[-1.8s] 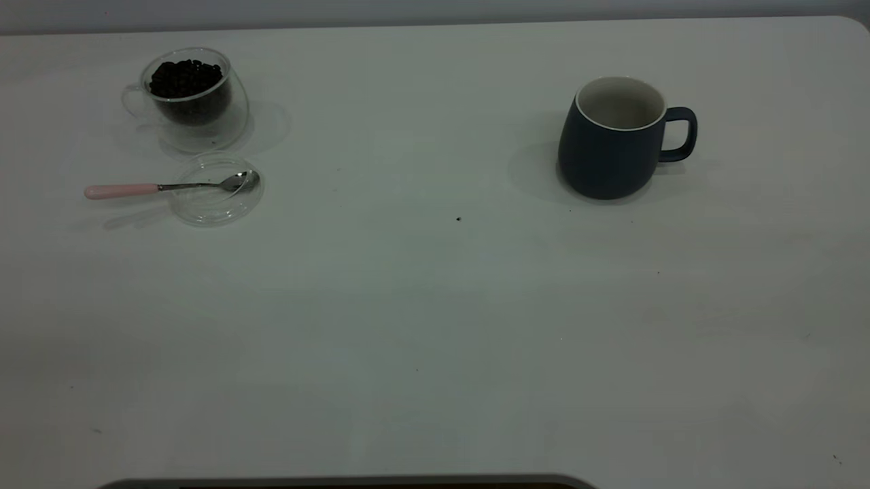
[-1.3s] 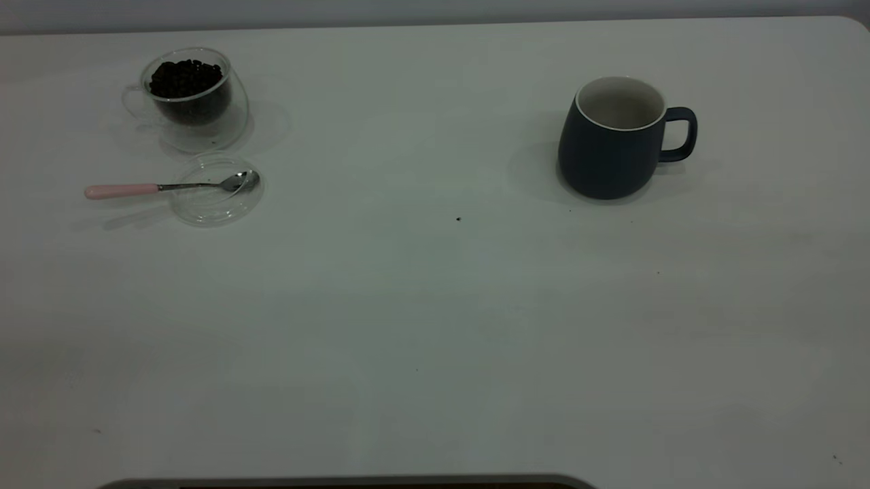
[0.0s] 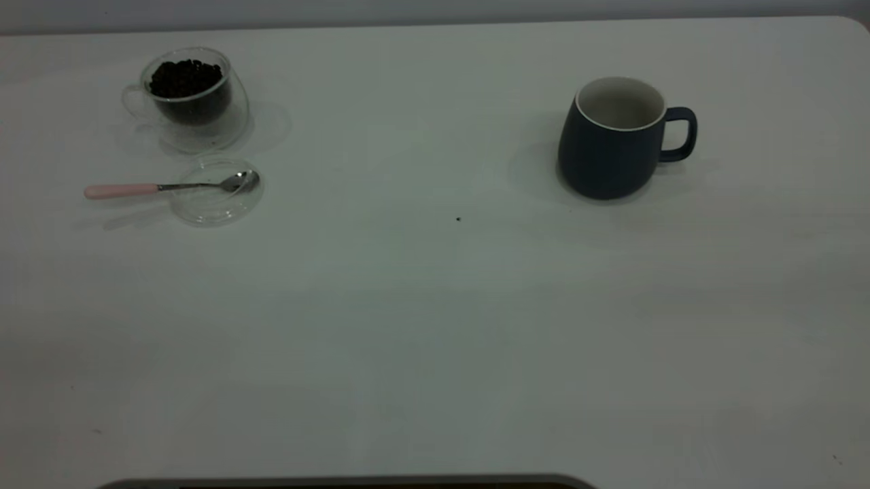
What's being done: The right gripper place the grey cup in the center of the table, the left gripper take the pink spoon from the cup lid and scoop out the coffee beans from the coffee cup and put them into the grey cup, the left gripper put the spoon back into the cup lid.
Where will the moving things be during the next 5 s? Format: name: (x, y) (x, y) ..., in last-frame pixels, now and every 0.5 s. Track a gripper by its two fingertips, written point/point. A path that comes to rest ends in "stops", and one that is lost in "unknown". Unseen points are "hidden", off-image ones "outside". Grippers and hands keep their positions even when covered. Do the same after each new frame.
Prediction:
dark grey mug: (620, 139) (620, 139) (620, 139) (608, 140) (596, 141) (551, 142) (463, 142) (436, 141) stops
robot's right gripper: outside outside (772, 84)/(804, 56) (708, 100)/(707, 64) (682, 141)/(675, 103) (595, 177)/(590, 140) (493, 159)/(501, 125) (479, 141)/(488, 106) outside outside outside

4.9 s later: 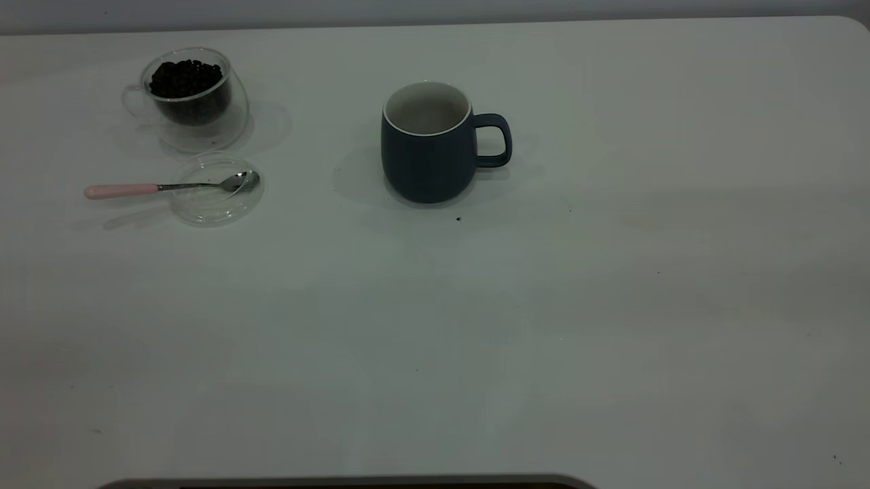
robot's left gripper: outside outside outside outside outside outside outside outside outside outside (27, 201)/(53, 166)

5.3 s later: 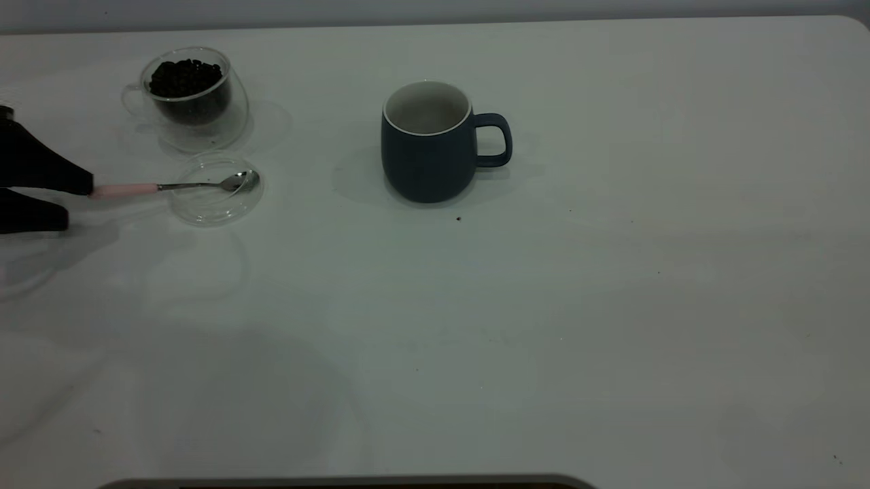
pink-handled spoon: (173, 186) (173, 187) (174, 187) (174, 187) (176, 187) (167, 169) (149, 132) (137, 63) (111, 39) (132, 90) (110, 77)
robot's left gripper: (59, 218)/(85, 183) (78, 208)/(102, 175) (105, 206)/(130, 174) (106, 208)/(131, 176) (106, 207)/(128, 183) (114, 190)/(120, 182) (84, 136)/(90, 128) (63, 50)/(67, 42) (45, 41)/(50, 35) (75, 90)/(80, 83) (41, 73)/(46, 65)

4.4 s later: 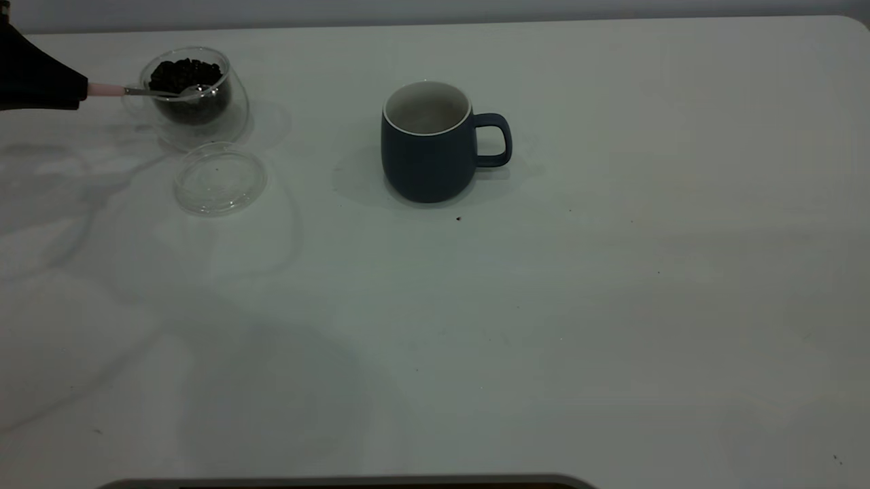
pink-handled spoon: (136, 92) (115, 80) (105, 74) (120, 89) (125, 86) (111, 73) (98, 61) (129, 57) (207, 61) (295, 66) (340, 72)
robot's left gripper: (74, 93)/(80, 87) (53, 72)/(58, 65) (41, 76)/(46, 69) (66, 109)/(70, 101) (69, 100)/(72, 91) (60, 92)/(62, 82) (29, 81)/(29, 70) (49, 80)/(49, 69) (164, 69)/(165, 58) (244, 75)/(245, 65) (272, 87)/(275, 78)

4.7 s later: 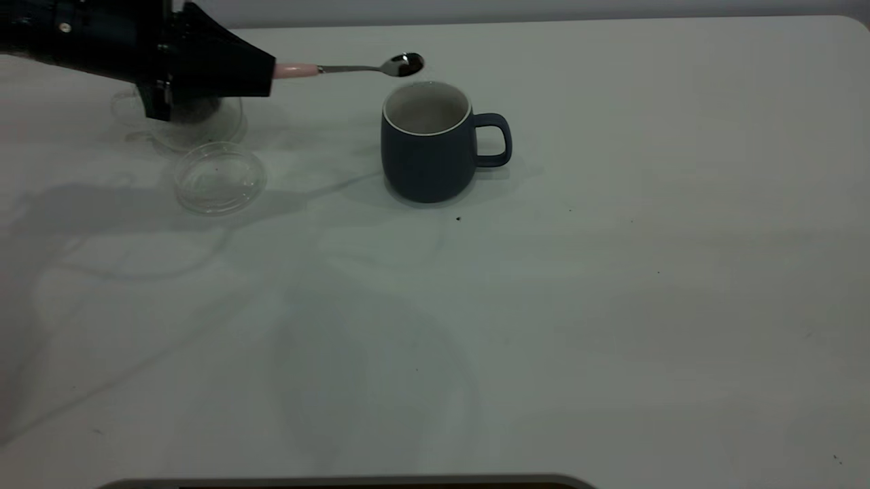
pink-handled spoon: (333, 68) (345, 75) (357, 82) (349, 94) (261, 120) (172, 147) (151, 160) (165, 173) (171, 175) stops
robot's left gripper: (269, 80)/(271, 70) (279, 94)/(283, 86) (305, 105)/(309, 104) (308, 84)/(312, 83) (116, 27)/(117, 21) (65, 153)/(67, 146) (82, 168)/(86, 162) (107, 185)/(111, 178) (108, 192)/(113, 179) (54, 190)/(64, 155) outside

